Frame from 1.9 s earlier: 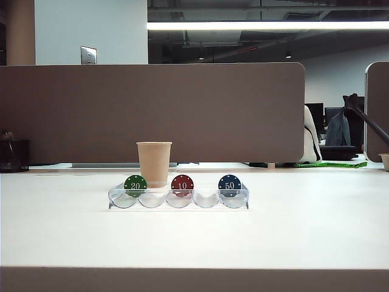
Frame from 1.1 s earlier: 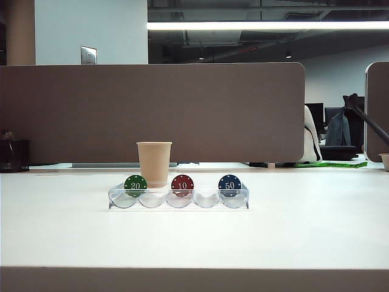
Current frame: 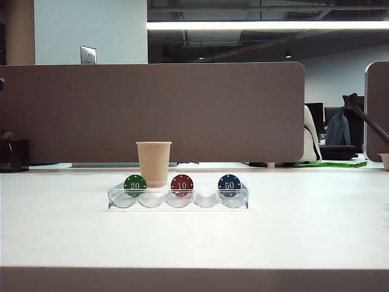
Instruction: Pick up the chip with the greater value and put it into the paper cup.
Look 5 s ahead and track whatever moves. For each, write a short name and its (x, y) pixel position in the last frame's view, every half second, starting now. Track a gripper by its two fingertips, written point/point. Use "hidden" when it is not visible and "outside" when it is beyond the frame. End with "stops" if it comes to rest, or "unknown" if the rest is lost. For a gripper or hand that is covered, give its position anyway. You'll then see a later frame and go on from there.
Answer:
robot's left gripper: outside (26, 63)/(26, 63) (62, 79)/(62, 79) (70, 82)/(70, 82) (71, 87)/(71, 87) stops
robot's right gripper: (385, 19)/(386, 19) (311, 62)/(311, 62) (289, 78)/(289, 78) (264, 101)/(264, 101) (251, 133)/(251, 133) (250, 139)/(250, 139) (252, 161)/(251, 160) (248, 165)/(244, 163) (233, 157)/(233, 155) (230, 159)/(229, 159) (231, 161)/(231, 161)

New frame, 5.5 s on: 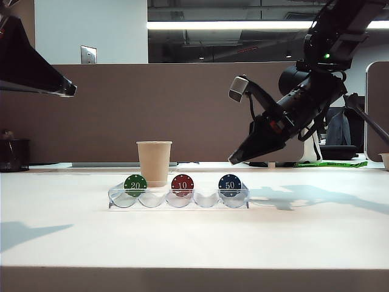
robot's right gripper: (231, 163)/(231, 162) (231, 170)/(230, 169) (230, 175)/(229, 174) (229, 181)/(229, 179) (227, 180)/(227, 177) (226, 178)/(227, 176) (228, 180)/(228, 178) stops

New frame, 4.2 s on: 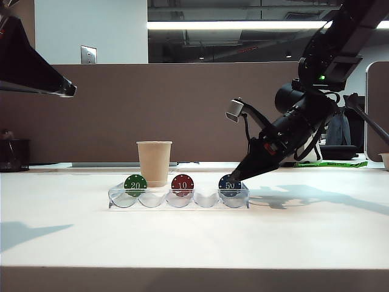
blue 50 chip: (230, 186) (230, 186) (230, 186) (230, 186) (230, 185) (227, 183) (219, 162) (205, 128) (175, 98) (163, 106) (155, 110)
red 10 chip: (182, 186) (182, 186) (182, 186) (182, 186) (182, 186) (176, 192) stops
robot's right gripper: (229, 182)/(230, 181) (229, 182)/(230, 181) (227, 180)/(228, 179) (227, 179)/(228, 179) (227, 179)/(227, 179) (225, 176)/(225, 176) (218, 158)/(218, 158) (207, 122)/(207, 122) (175, 87)/(176, 87) (164, 95)/(164, 95) (149, 97)/(149, 97)

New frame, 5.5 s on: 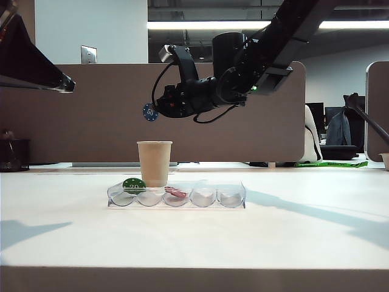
robot's left gripper: (70, 85)/(70, 85) (70, 85)/(70, 85) (67, 65)/(67, 65) (33, 14)/(33, 14) outside outside outside outside outside stops
robot's right gripper: (151, 106)/(152, 106) (152, 106)/(155, 106) (198, 67)/(198, 67) (282, 28)/(282, 28) (356, 26)/(356, 26) outside outside outside outside outside outside

